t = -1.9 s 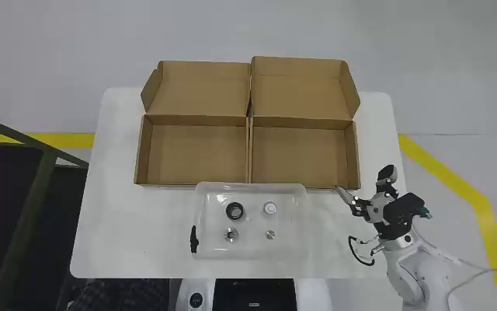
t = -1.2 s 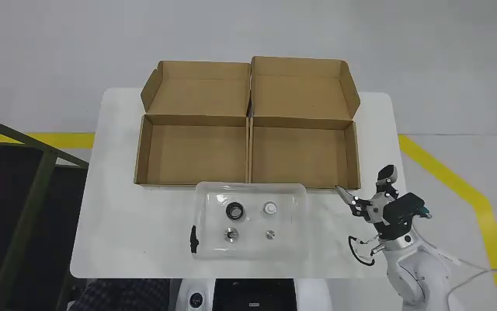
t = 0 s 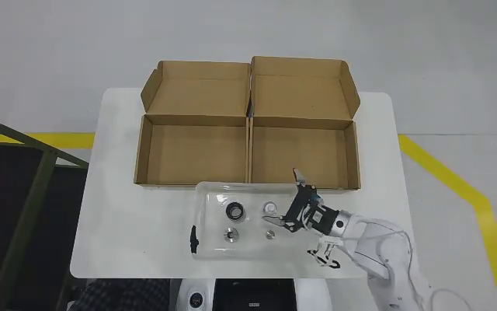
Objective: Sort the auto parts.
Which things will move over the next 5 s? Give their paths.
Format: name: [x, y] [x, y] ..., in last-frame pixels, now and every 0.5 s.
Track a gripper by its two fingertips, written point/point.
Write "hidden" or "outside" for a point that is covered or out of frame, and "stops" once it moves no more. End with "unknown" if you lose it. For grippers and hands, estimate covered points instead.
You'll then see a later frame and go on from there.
small white bottle: [269, 210] [269, 210] [269, 210] [269, 210] [267, 211] [264, 212] [261, 204] [258, 196] [265, 183] [288, 163] [294, 153]
robot's right gripper: [263, 219]/[290, 171] [257, 234]/[278, 184] [257, 239]/[274, 192] [258, 229]/[273, 193] [260, 218]/[268, 199] [257, 218]/[262, 203] [248, 219]/[253, 203] [248, 210]/[253, 192] [261, 182]/[269, 164] [286, 164]/[294, 148] [294, 159]/[303, 143]

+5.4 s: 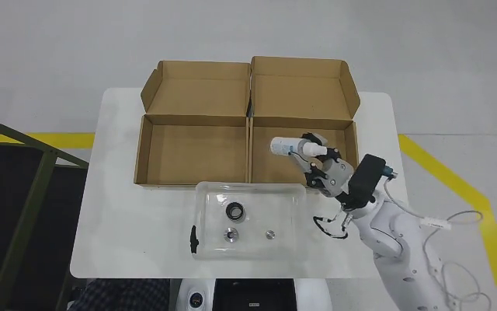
small white bottle: [297, 147] [285, 144] [273, 141] [270, 141] stops
robot's right gripper: [292, 150]/[303, 136] [273, 142]/[284, 131] [265, 142]/[274, 131] [261, 141]/[270, 131] [259, 141]/[267, 131] [254, 152]/[281, 122] [252, 168]/[282, 124] [256, 208]/[279, 156] [263, 236]/[279, 182] [270, 250]/[280, 197] [271, 247]/[277, 206]

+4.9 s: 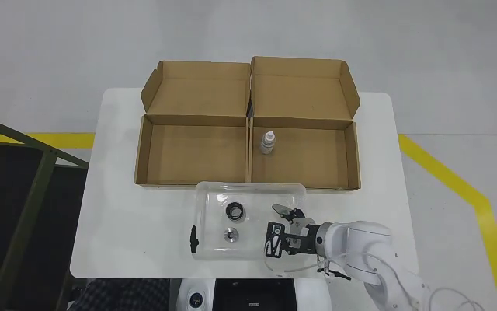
small metal fitting with yellowish cap: hidden hidden hidden hidden [256, 222] [258, 205] [275, 183] [281, 174] [283, 167] [286, 160] [291, 154]
robot's right gripper: [270, 247]/[277, 205] [269, 248]/[273, 212] [268, 242]/[269, 221] [265, 236]/[265, 229] [255, 227]/[256, 220] [254, 208]/[256, 200] [276, 182]/[279, 174] [281, 179]/[285, 170] [278, 175]/[282, 167] [283, 162]/[288, 156] [290, 153]/[294, 148]

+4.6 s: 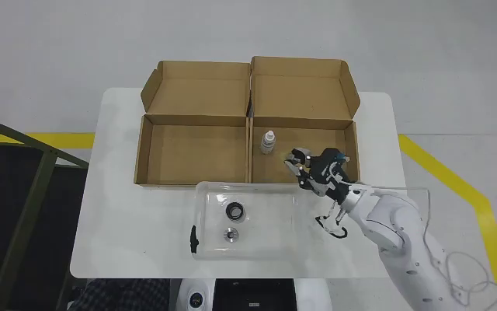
robot's right gripper: [286, 159]/[290, 153] [288, 153]/[292, 148] [287, 153]/[291, 148] [283, 157]/[289, 149] [275, 159]/[289, 140] [254, 186]/[266, 160] [237, 220]/[246, 182] [232, 229]/[240, 192] [232, 226]/[240, 190] [228, 225]/[235, 193] [227, 219]/[231, 197]

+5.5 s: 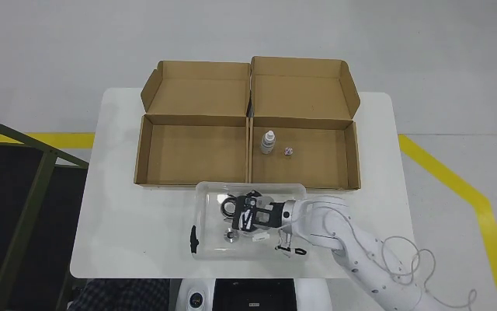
black cylindrical sleeve: [231, 208] [247, 191] [262, 175] [272, 167] [265, 162] [241, 159] [230, 153] [228, 159] [228, 164] hidden hidden
robot's right gripper: [225, 218]/[230, 194] [231, 202]/[240, 176] [254, 186]/[264, 160] [264, 177]/[275, 151] [257, 171]/[269, 147] [230, 166]/[241, 145] [221, 160]/[233, 141] [220, 166]/[231, 148] [219, 171]/[229, 153] stops

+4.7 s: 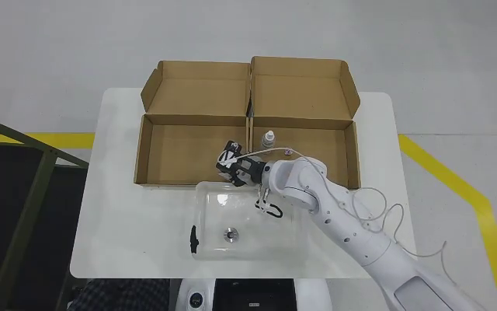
silver metal bushing: [231, 235] [231, 235] [231, 235] hidden [231, 235] hidden hidden hidden [220, 226] [215, 213] [225, 190]
robot's right gripper: [219, 174]/[230, 154] [214, 174]/[225, 150] [208, 201]/[216, 172] [221, 229]/[226, 199] [230, 243]/[233, 213] [232, 250]/[234, 214] [229, 249]/[231, 216] [227, 240]/[227, 226] [217, 237]/[219, 221] [210, 219]/[213, 202] [216, 196]/[221, 178]

